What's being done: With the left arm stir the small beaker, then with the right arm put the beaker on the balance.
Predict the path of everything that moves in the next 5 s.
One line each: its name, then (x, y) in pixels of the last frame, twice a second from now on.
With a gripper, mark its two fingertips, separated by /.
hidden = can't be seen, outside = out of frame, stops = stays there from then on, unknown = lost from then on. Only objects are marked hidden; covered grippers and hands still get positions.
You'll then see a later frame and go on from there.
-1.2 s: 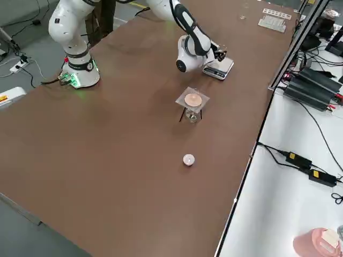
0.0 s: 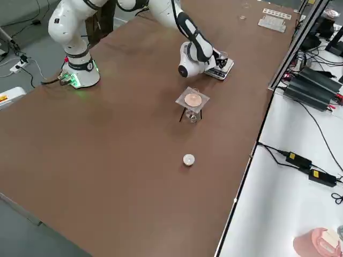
robot's right gripper: (227, 59)/(221, 54) (228, 60)/(218, 53) (227, 64)/(217, 56) (225, 64)/(215, 56) (224, 58)/(214, 49) (227, 48)/(219, 36) (227, 44)/(222, 29) (223, 40)/(224, 24) (218, 40)/(224, 26) (210, 42)/(219, 30) (200, 41)/(212, 30)

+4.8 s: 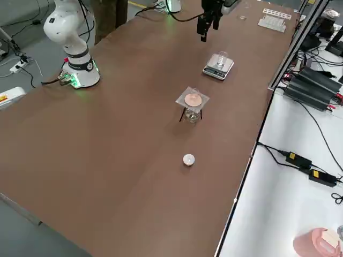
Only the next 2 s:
robot's right gripper: (204, 40)/(215, 29) (195, 38)/(209, 28) (183, 37)/(199, 27) (168, 34)/(183, 23) (170, 37)/(184, 27)

